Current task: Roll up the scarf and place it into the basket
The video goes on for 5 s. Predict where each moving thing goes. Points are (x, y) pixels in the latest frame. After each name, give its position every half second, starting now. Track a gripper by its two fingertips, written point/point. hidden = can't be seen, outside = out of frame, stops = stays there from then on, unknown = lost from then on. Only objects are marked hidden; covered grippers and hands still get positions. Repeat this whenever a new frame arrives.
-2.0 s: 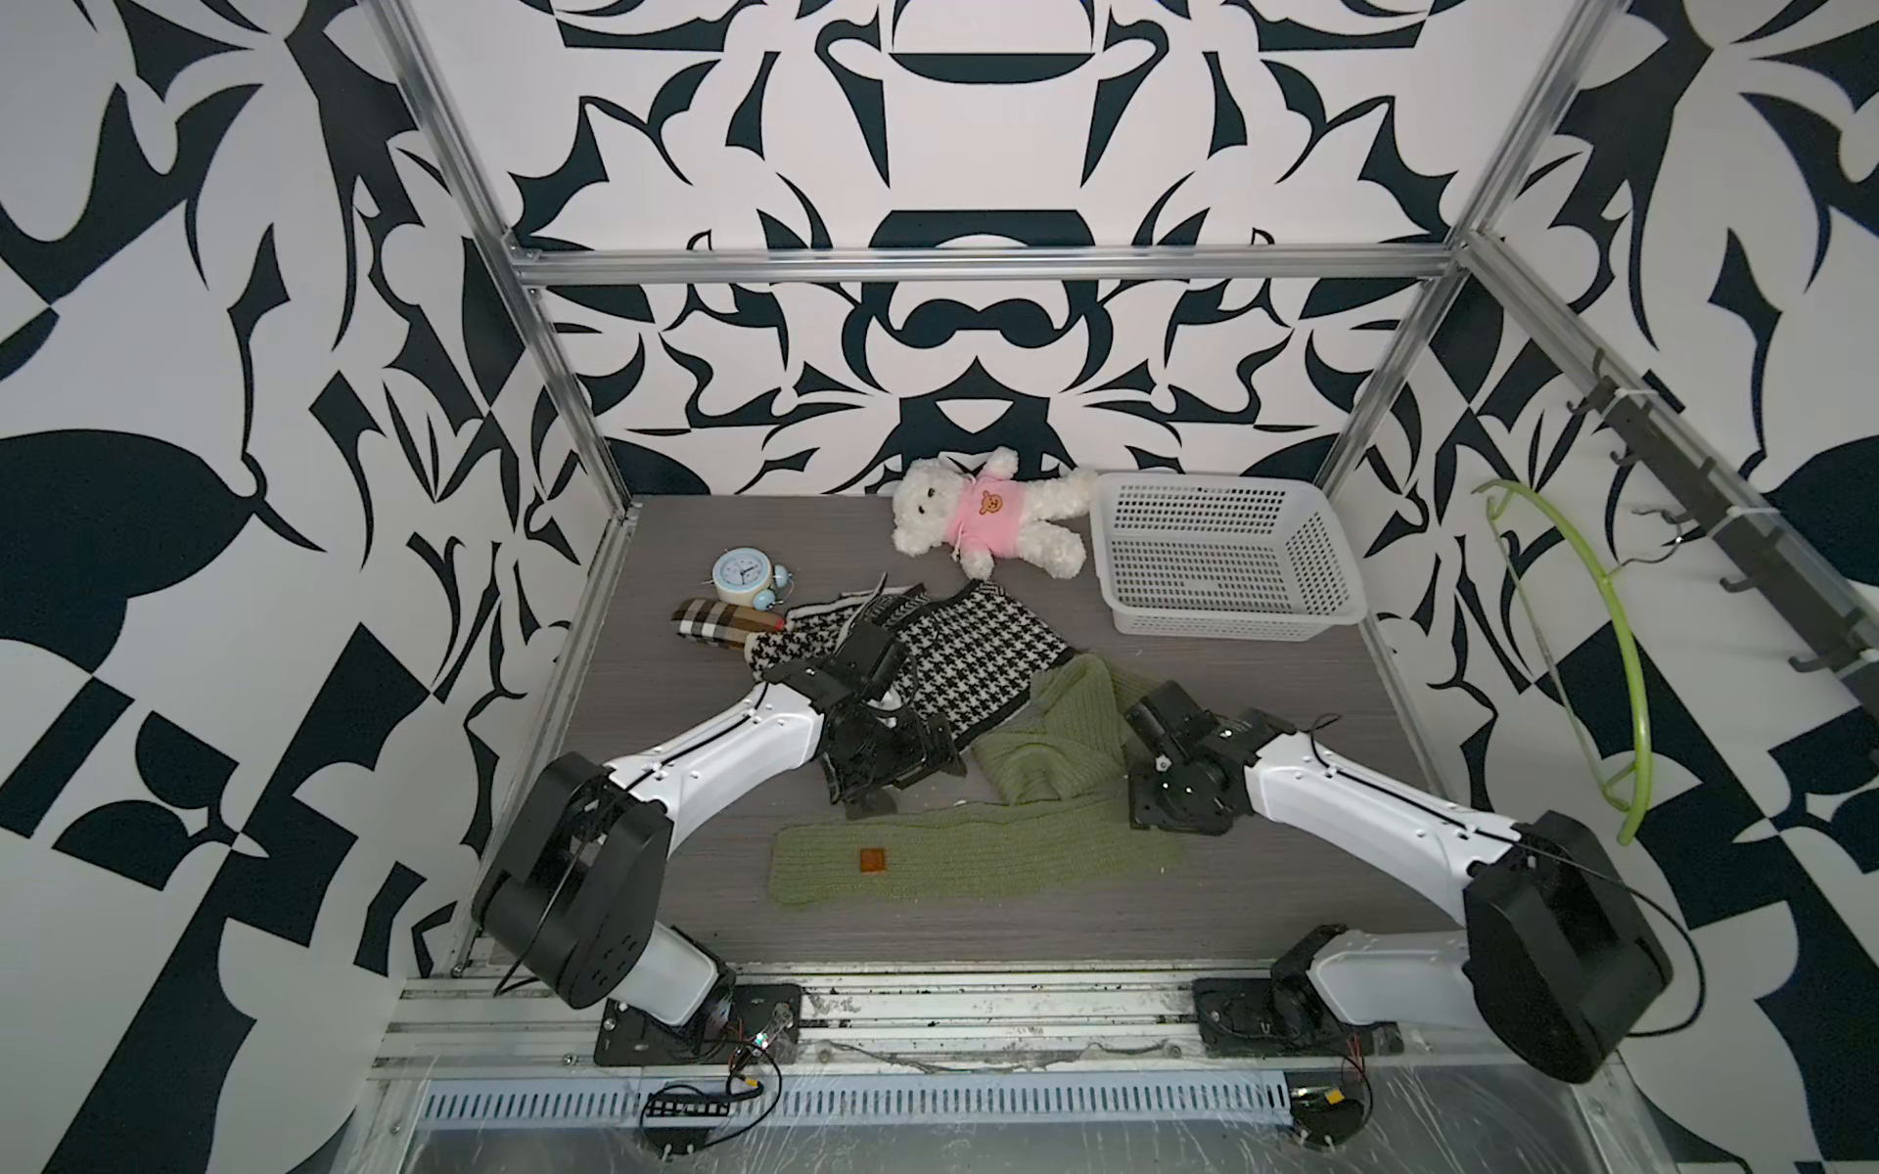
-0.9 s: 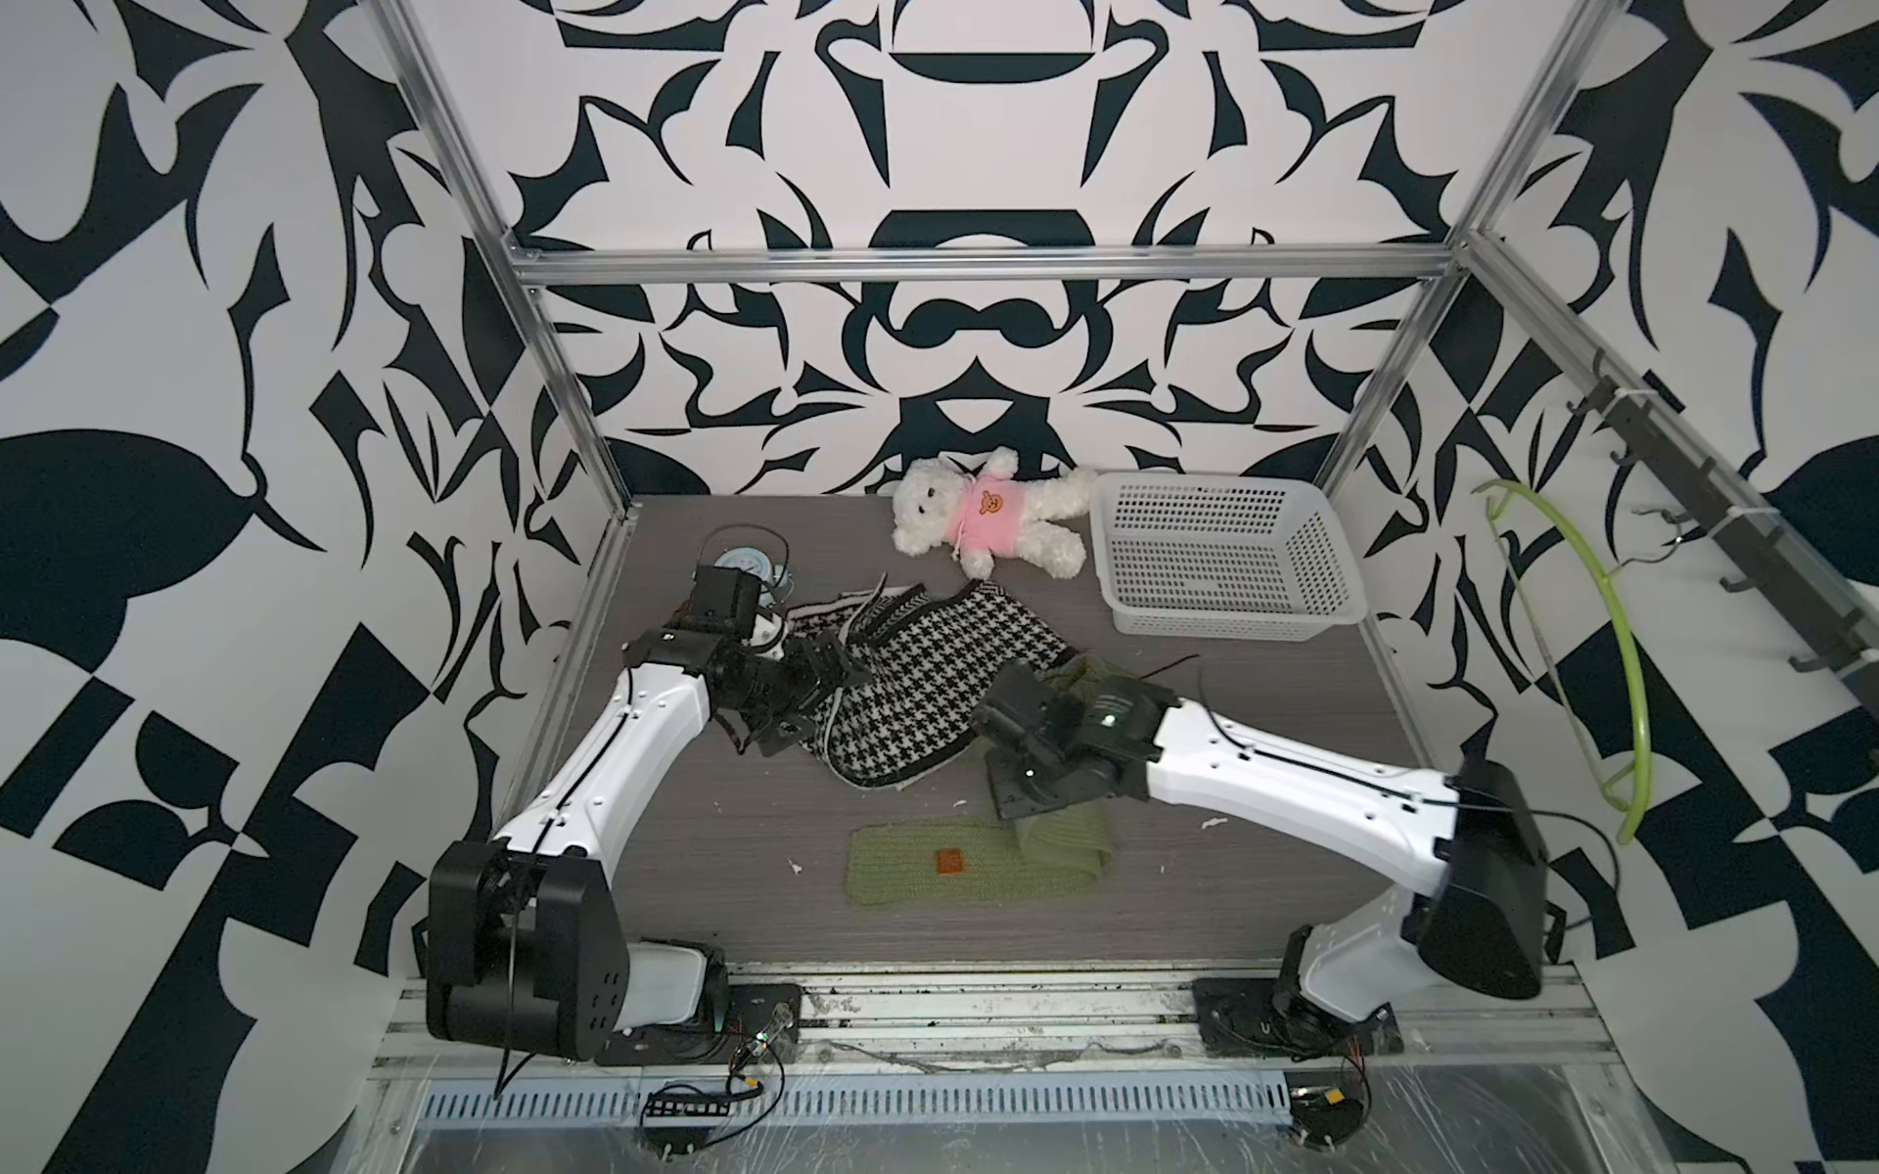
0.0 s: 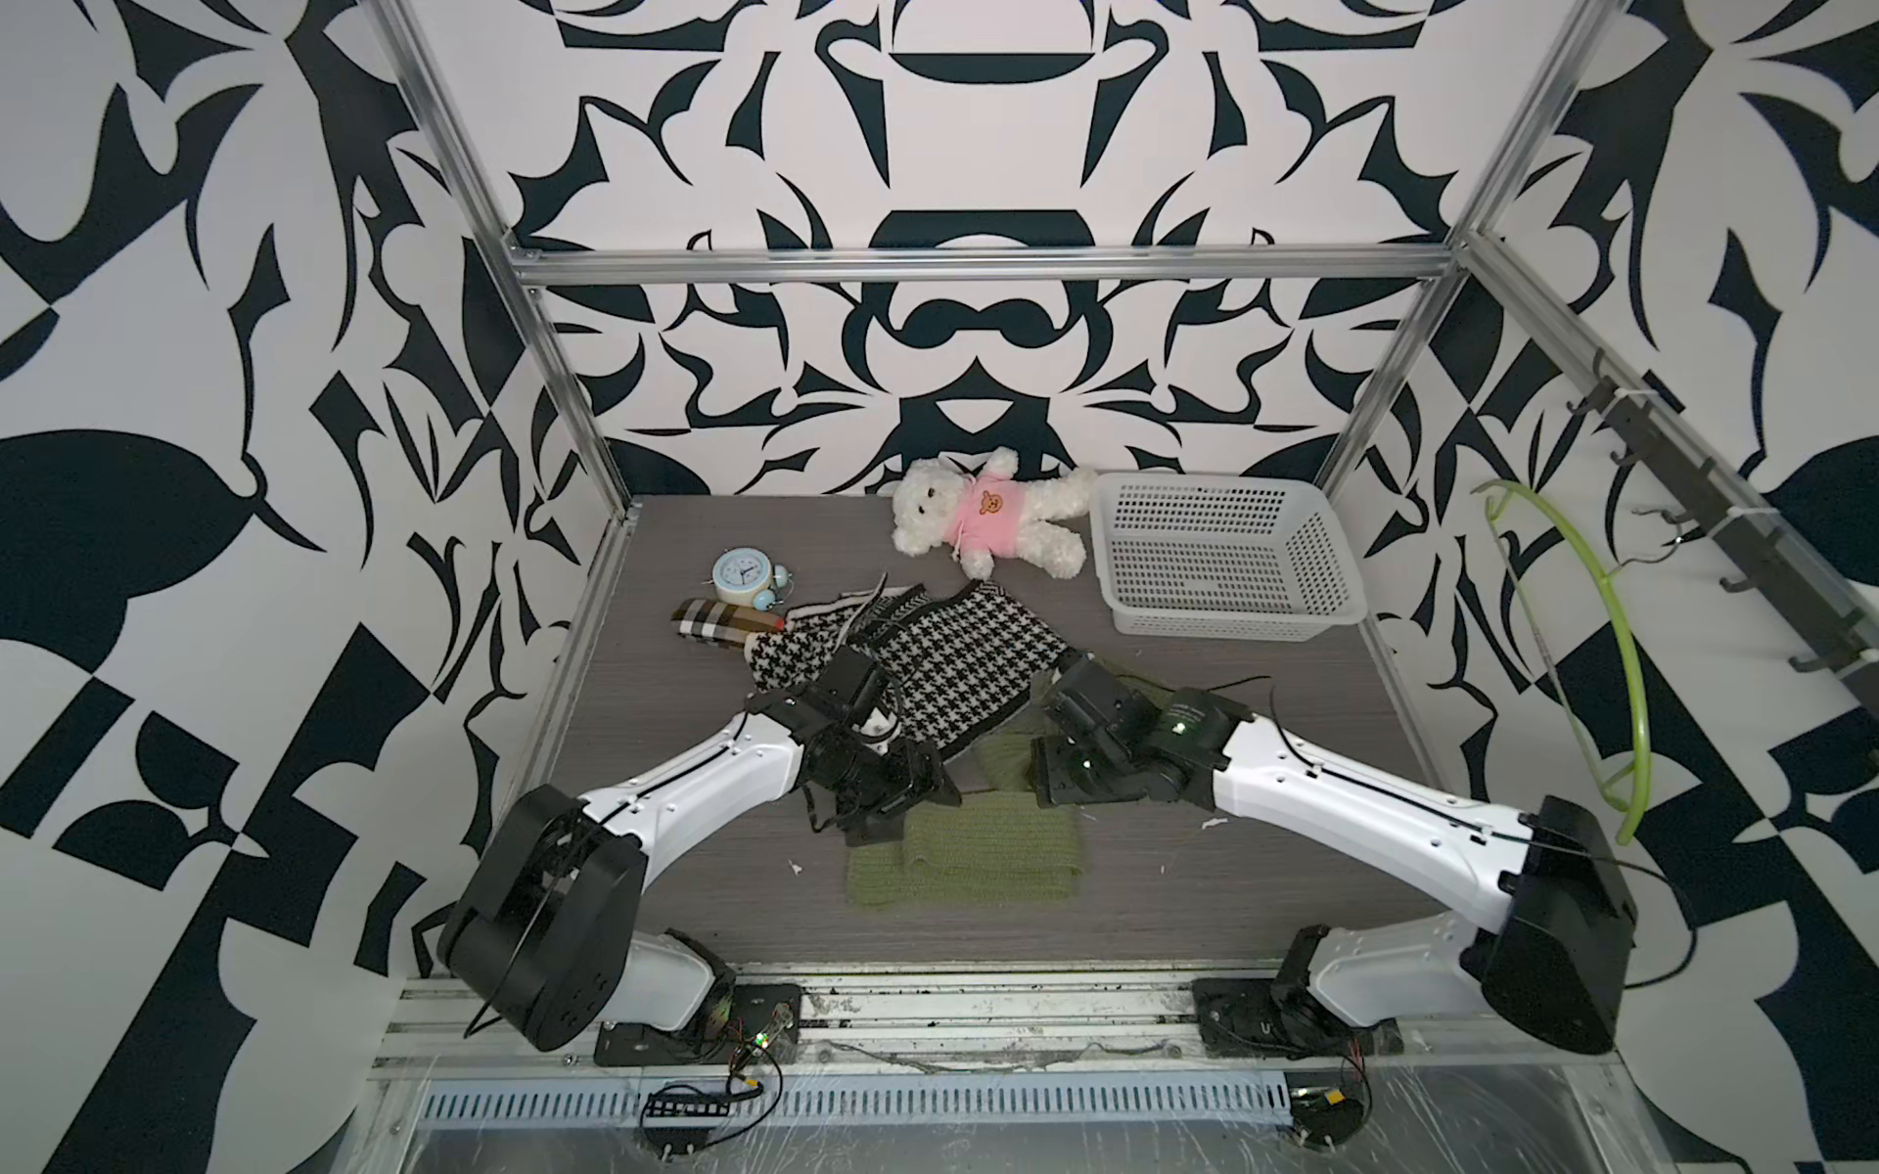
green knitted scarf: (969, 848) (969, 848) (967, 852) (961, 854) (953, 855) (951, 858) (951, 863) (954, 860) (932, 870) (893, 863) (915, 853)
robot's left gripper: (902, 828)/(955, 797) (929, 846)/(930, 845) (932, 842)/(932, 842) (898, 846)/(898, 846) (869, 862)/(869, 862) (855, 809)/(864, 805) (916, 854)/(916, 854) (966, 804)/(966, 804) (961, 844)/(961, 844) (900, 820)/(900, 820) (915, 837)/(915, 837)
robot's right gripper: (1027, 778)/(1074, 775) (1078, 776)/(1127, 777) (1100, 779)/(1150, 779) (1082, 805)/(1125, 802) (1044, 828)/(1077, 820) (1027, 827)/(1030, 827) (1028, 880)/(1028, 880) (1042, 858)/(1073, 853) (1042, 881)/(1043, 881) (991, 871)/(991, 871) (1009, 838)/(1010, 838)

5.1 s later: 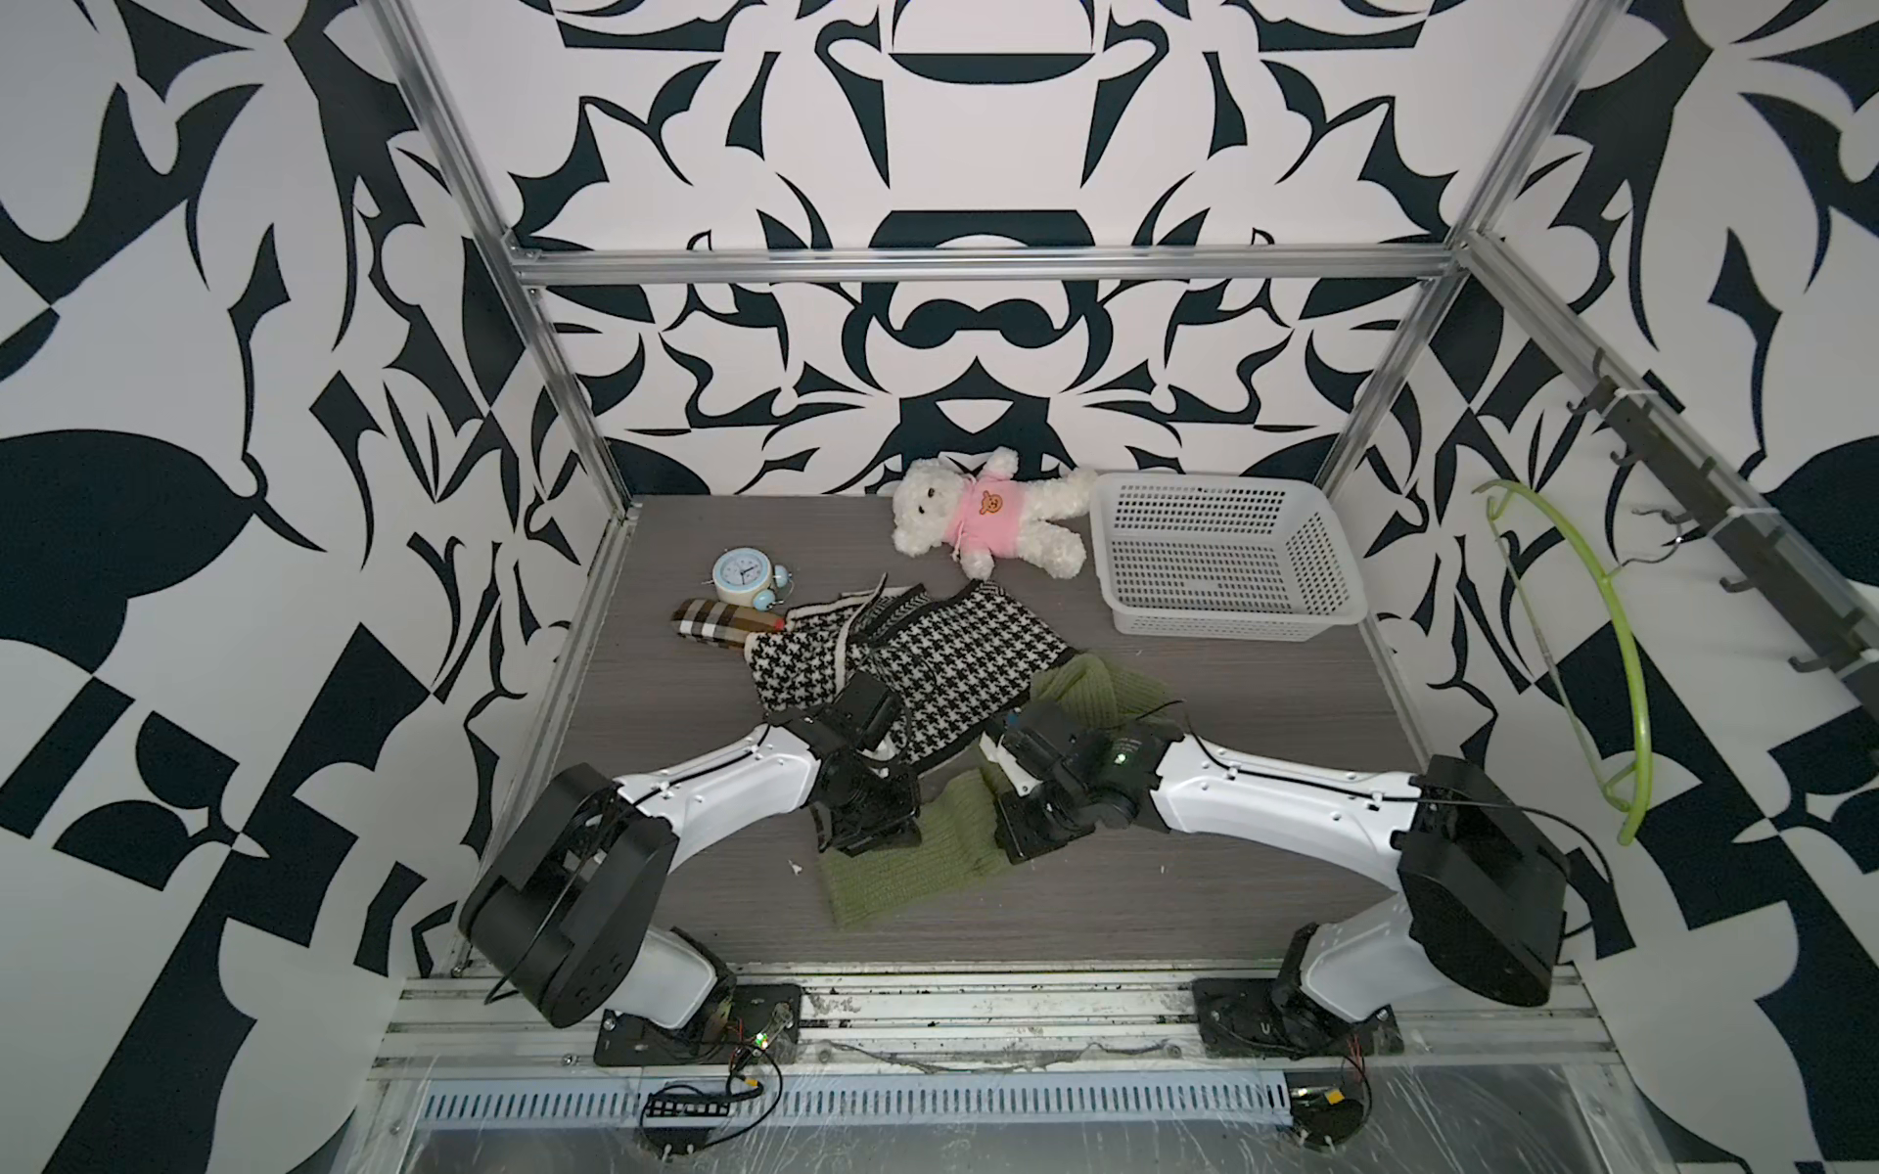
green knitted scarf: (919, 851) (900, 859) (896, 858) (897, 859) (895, 862) (889, 864) (883, 866) (881, 869) (884, 866) (903, 861) (909, 860)
robot's left gripper: (917, 837)/(917, 837) (919, 838)/(919, 838) (902, 825)/(923, 813) (920, 838)/(920, 838) (911, 847)/(911, 847) (906, 858)/(906, 858) (908, 859)/(908, 859) (908, 859)/(908, 859) (890, 852)/(893, 850) (877, 827)/(896, 814) (932, 839)/(932, 839)
robot's right gripper: (999, 842)/(999, 842) (953, 872)/(954, 871) (944, 858)/(944, 858) (943, 857)/(947, 855) (990, 838)/(1008, 834) (960, 851)/(979, 845) (923, 850)/(946, 845) (909, 853)/(911, 853) (921, 857)/(922, 857) (959, 851)/(960, 851) (959, 850)/(960, 850)

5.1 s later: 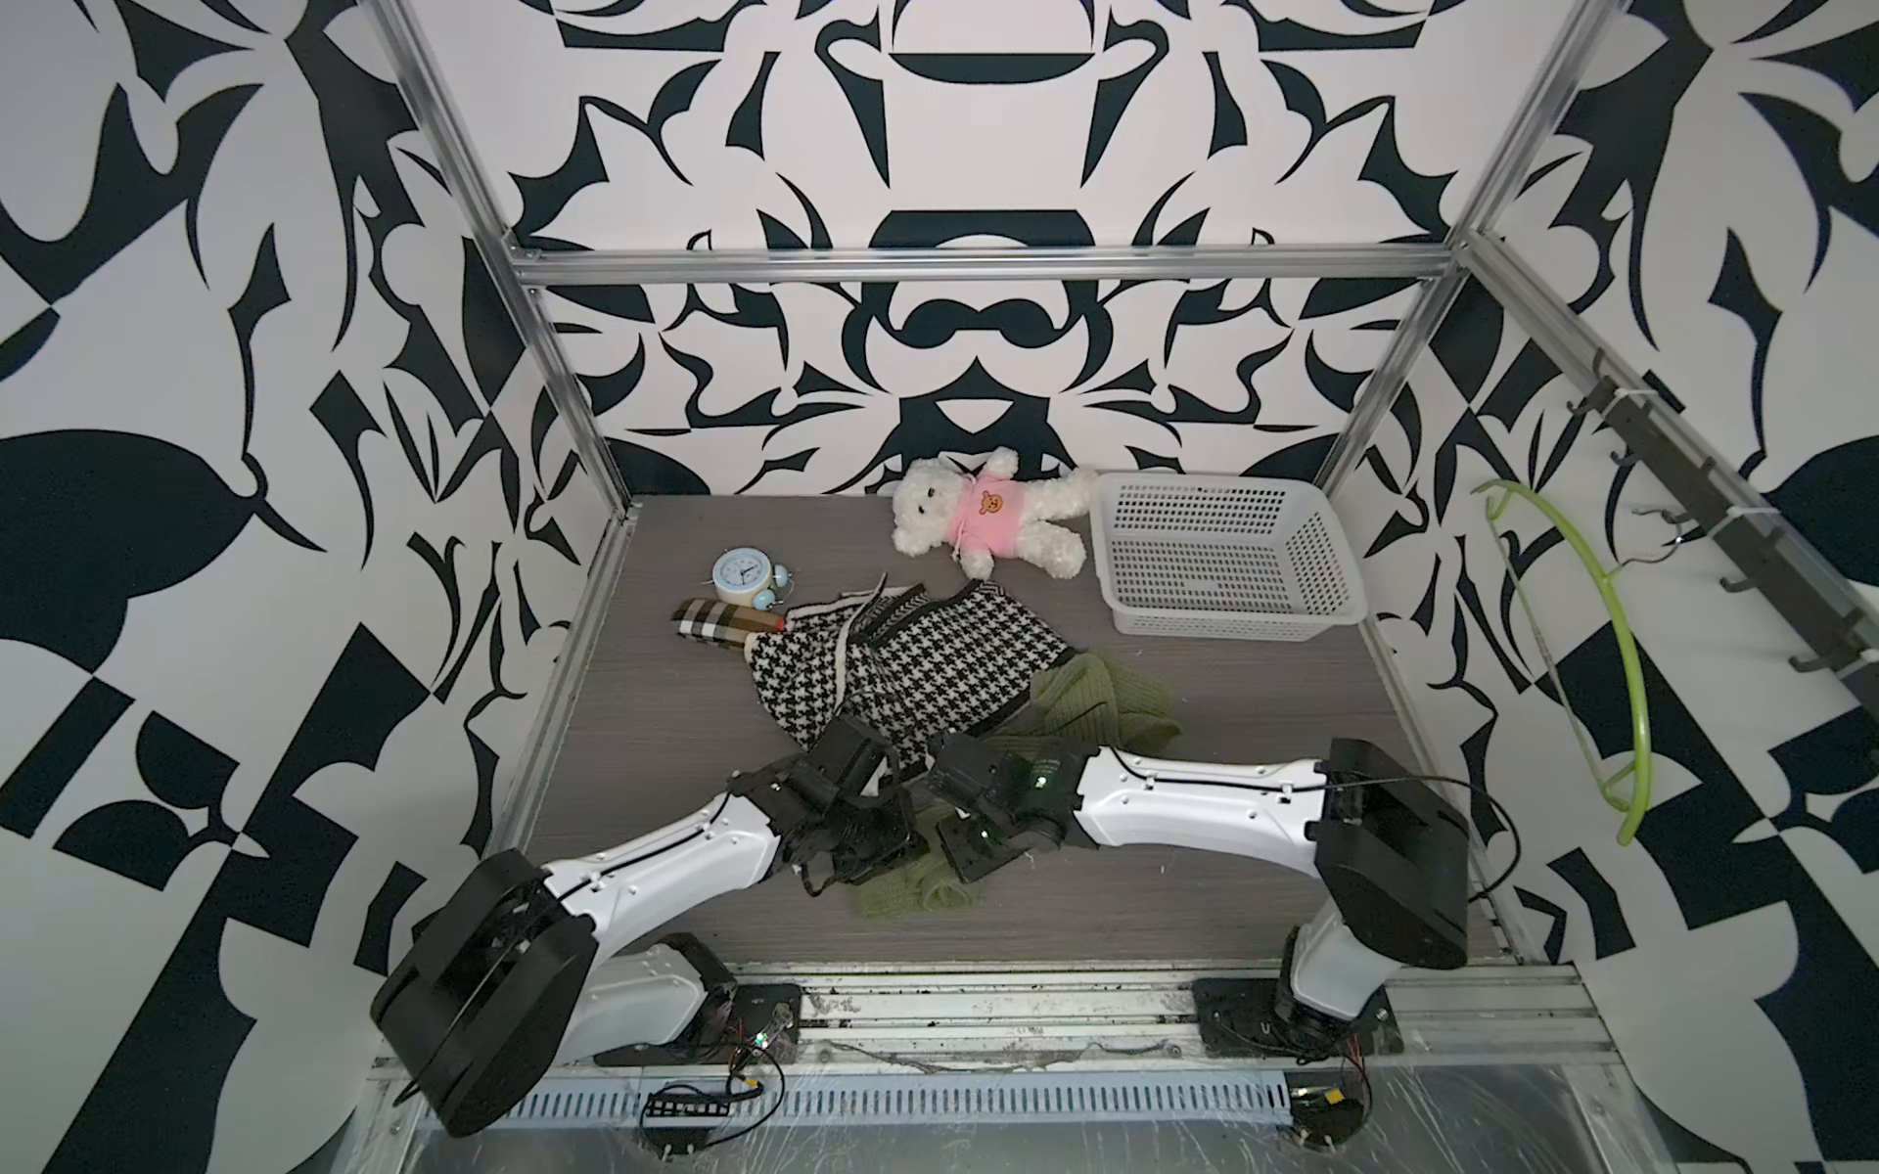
green knitted scarf: (910, 860) (898, 868) (889, 877) (890, 882) (907, 874) (933, 861) (916, 845) (906, 847) (909, 846) (917, 843) (995, 714)
robot's left gripper: (923, 847)/(923, 847) (889, 878)/(889, 878) (891, 877)/(891, 877) (895, 872)/(895, 872) (849, 873)/(896, 842) (899, 869)/(944, 848) (893, 850)/(893, 850) (887, 863)/(887, 863) (892, 863)/(892, 863) (893, 862)/(893, 862) (829, 772)/(886, 738)
robot's right gripper: (957, 851)/(964, 847) (960, 854)/(996, 838) (908, 885)/(941, 871) (902, 911)/(904, 910) (944, 900)/(946, 900) (959, 882)/(961, 881) (961, 856)/(997, 851) (919, 841)/(950, 845) (911, 844)/(942, 843) (895, 888)/(907, 887) (945, 755)/(948, 754)

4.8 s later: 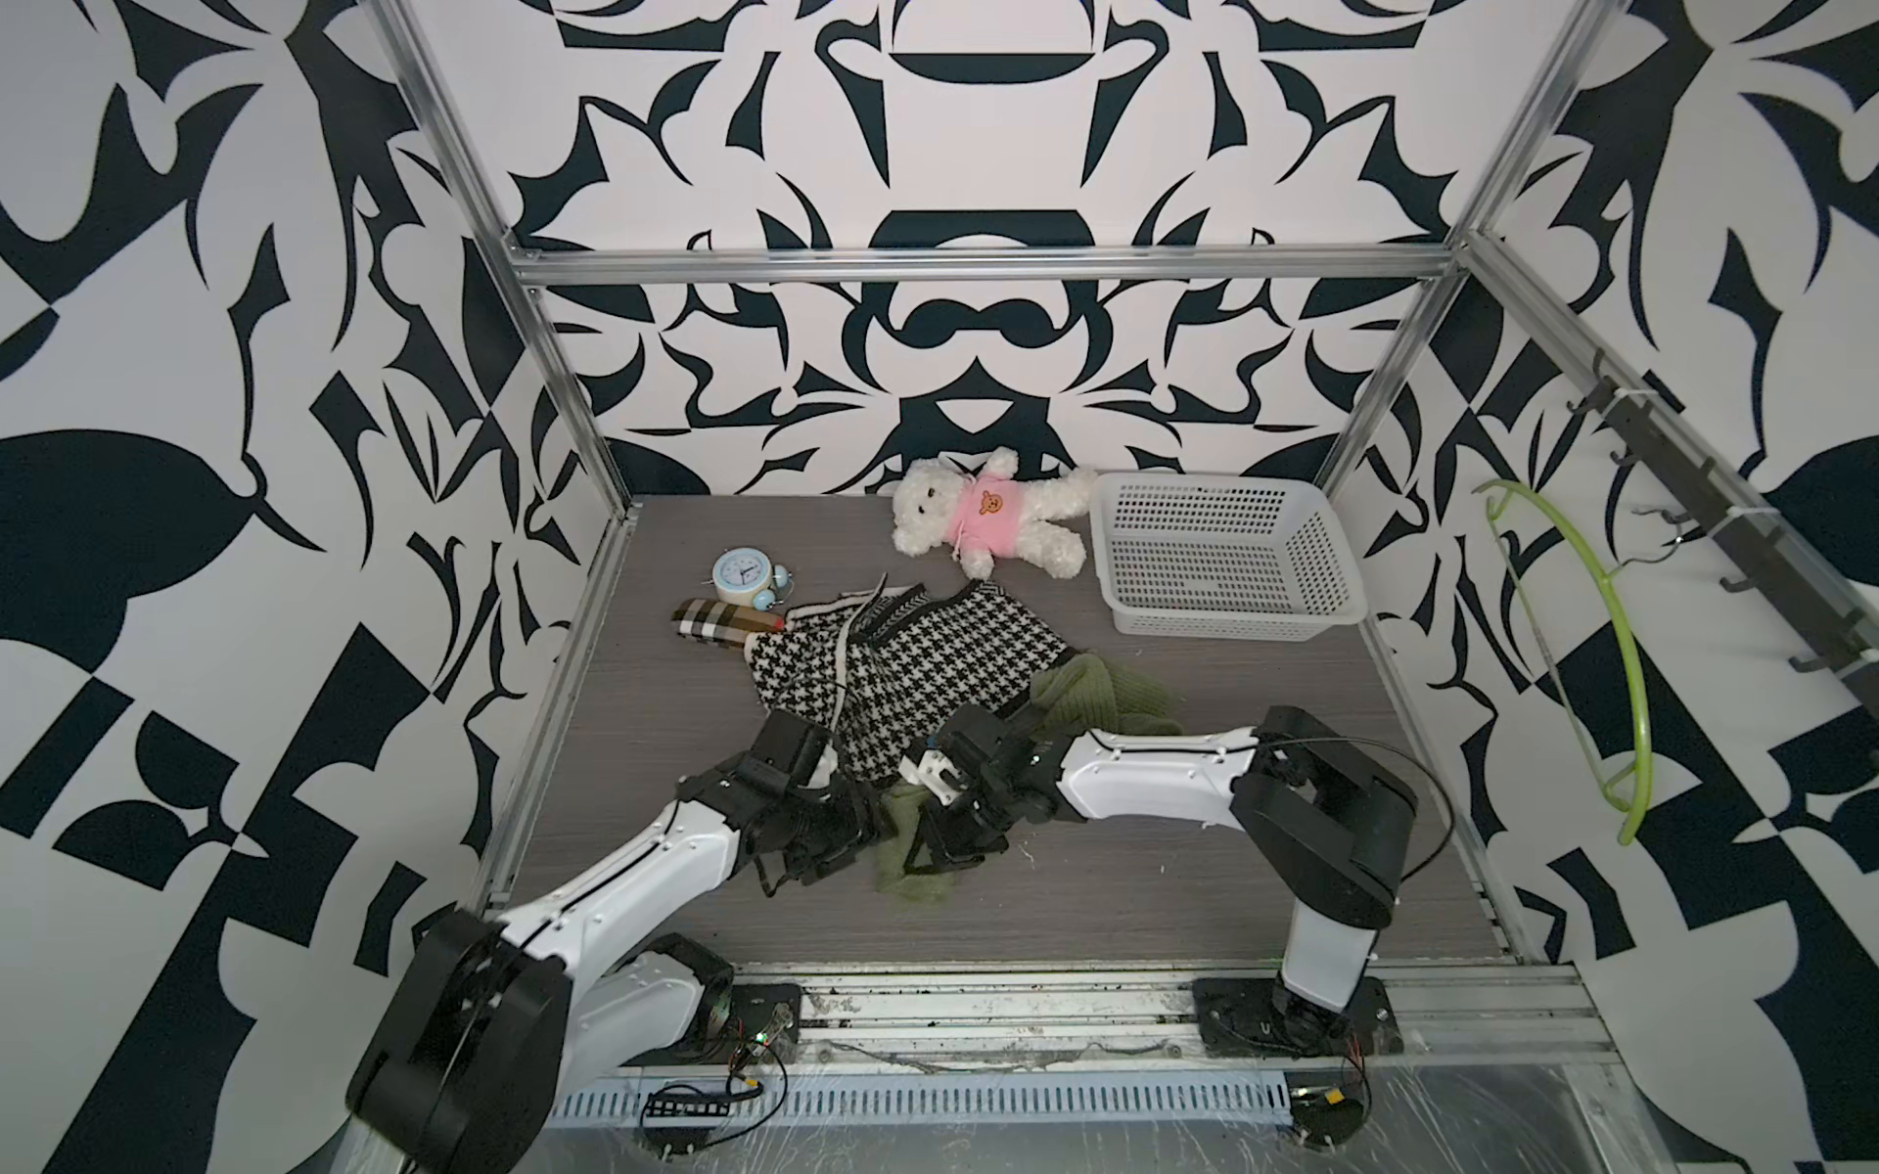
green knitted scarf: (922, 839) (1104, 525) (1124, 529) (1132, 541) (1148, 552) (1170, 566) (1172, 574) (1179, 576) stops
robot's left gripper: (856, 852)/(896, 828) (831, 798)/(888, 762) (826, 801)/(882, 764) (826, 803)/(882, 765) (827, 803)/(883, 764) (830, 802)/(886, 764) (846, 795)/(900, 759) (859, 765)/(912, 732) (871, 748)/(924, 713) (884, 738)/(936, 703) (877, 730)/(926, 693)
robot's right gripper: (911, 869)/(915, 868) (1082, 553)/(1085, 553) (1109, 541)/(1112, 542) (1108, 561)/(1115, 564) (1121, 545)/(1168, 570) (1191, 482)/(1245, 506) (1083, 679)/(1150, 675) (1161, 593)/(1227, 615) (1184, 564)/(1236, 599) (1191, 568)/(1250, 595) (1042, 704)/(1108, 687)

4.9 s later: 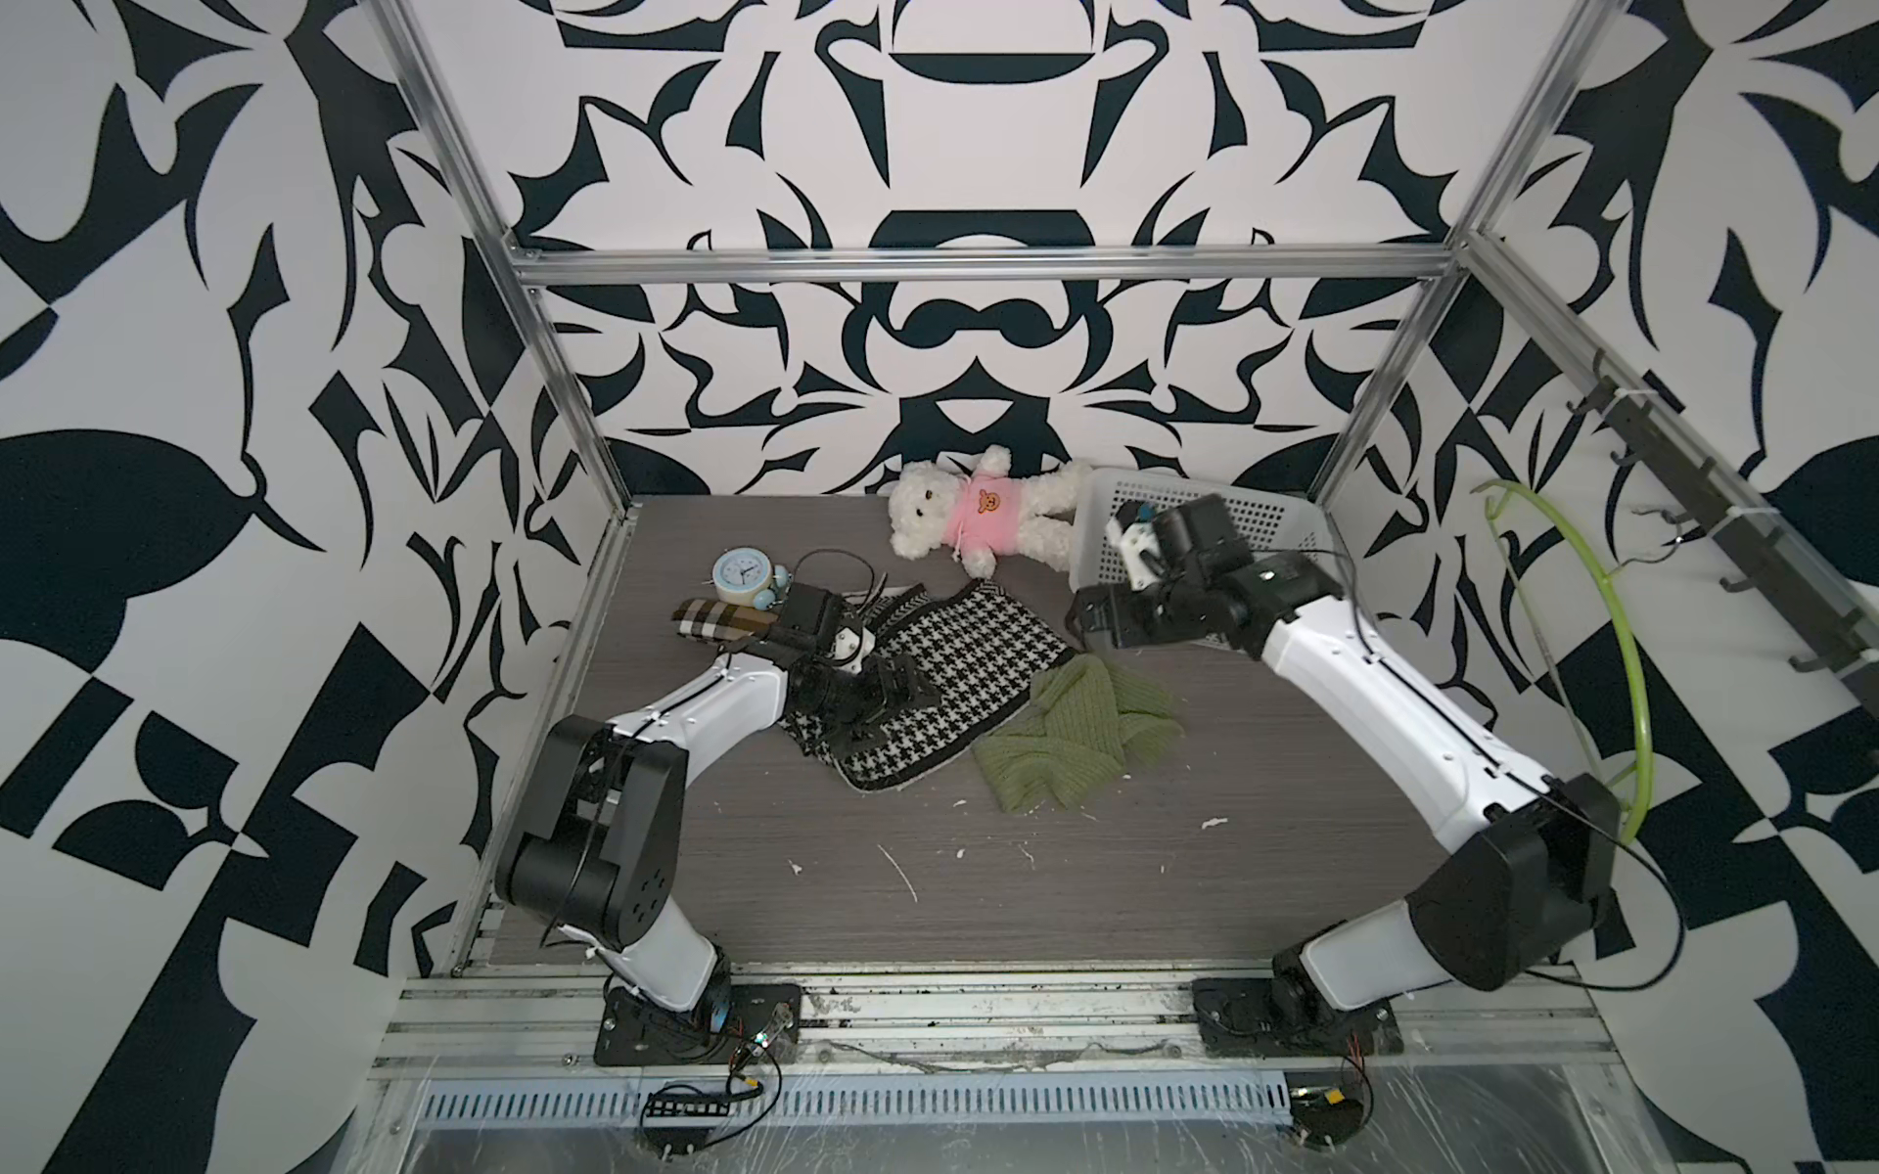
green knitted scarf: (1072, 731) (1069, 737) (1049, 737) (936, 722) (1022, 793) (1035, 811) (1033, 813) (1033, 813) (1035, 815) (1057, 806) (1071, 796)
robot's left gripper: (885, 735)/(936, 700) (814, 698)/(858, 654) (746, 703)/(791, 652) (696, 703)/(732, 642) (725, 700)/(762, 643) (818, 742)/(871, 701) (813, 750)/(867, 710) (814, 750)/(869, 711) (829, 763)/(885, 725) (843, 763)/(899, 728) (843, 763)/(900, 728)
robot's right gripper: (1072, 619)/(1139, 612) (982, 789)/(1041, 753) (973, 769)/(974, 768) (855, 603)/(855, 602) (1084, 638)/(1143, 630) (1028, 801)/(1084, 773) (1029, 862)/(1034, 859) (1026, 827)/(1080, 801) (1035, 860)/(1036, 860) (1175, 713)/(1262, 709) (984, 897)/(1022, 868)

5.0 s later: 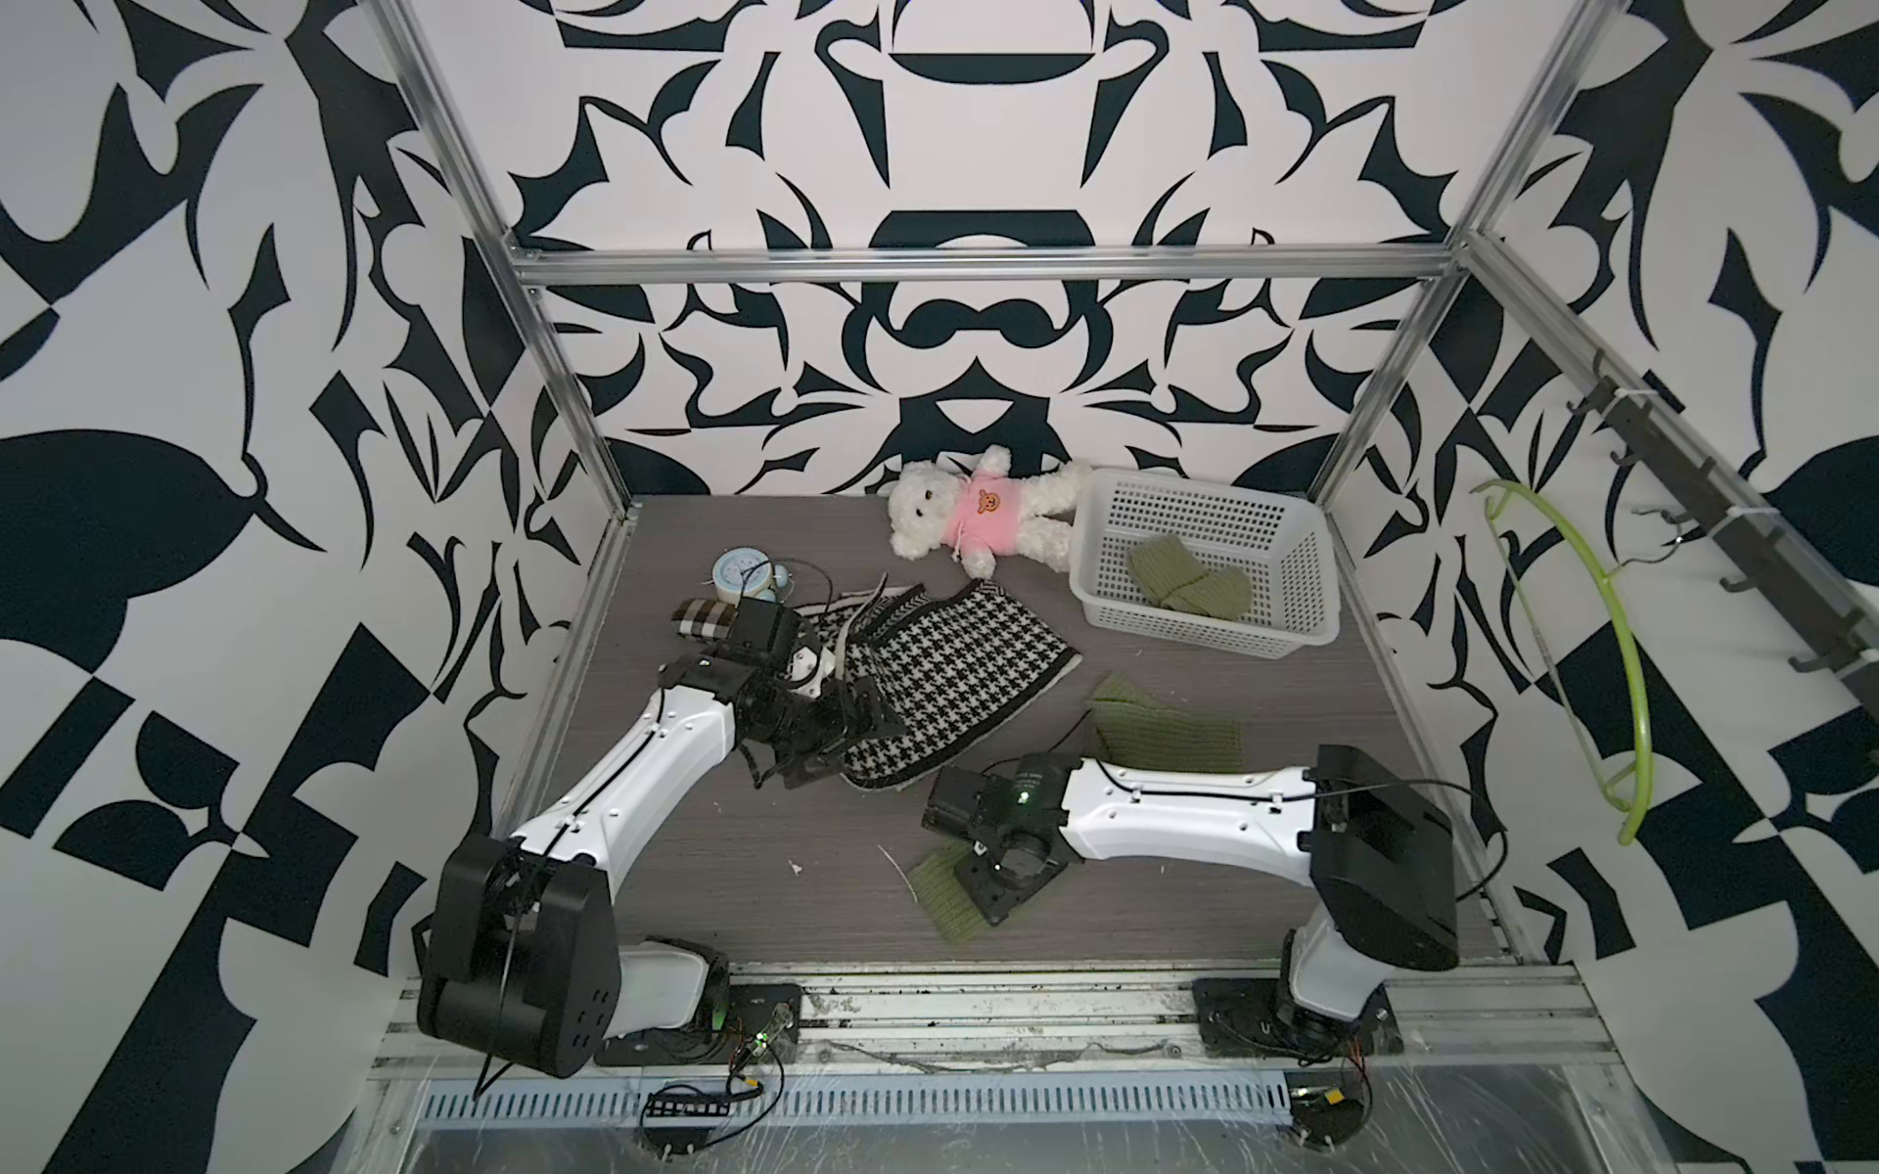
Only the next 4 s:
green knitted scarf: (1072, 795) (1071, 795) (1062, 794) (967, 778) (875, 763) (847, 770) (997, 780) (1058, 819) (1075, 819)
robot's left gripper: (843, 763)/(900, 728) (842, 763)/(899, 728) (843, 760)/(900, 725) (782, 703)/(833, 659) (730, 686)/(775, 633) (721, 688)/(766, 634) (750, 690)/(797, 639) (848, 698)/(905, 662) (859, 707)/(916, 672)
robot's right gripper: (982, 900)/(1018, 872) (1002, 906)/(1002, 906) (1002, 866)/(1002, 866) (924, 696)/(924, 696) (802, 578)/(803, 578) (761, 609)/(762, 608) (1184, 758)/(1221, 769) (1098, 761)/(1145, 761) (1139, 774)/(1177, 778)

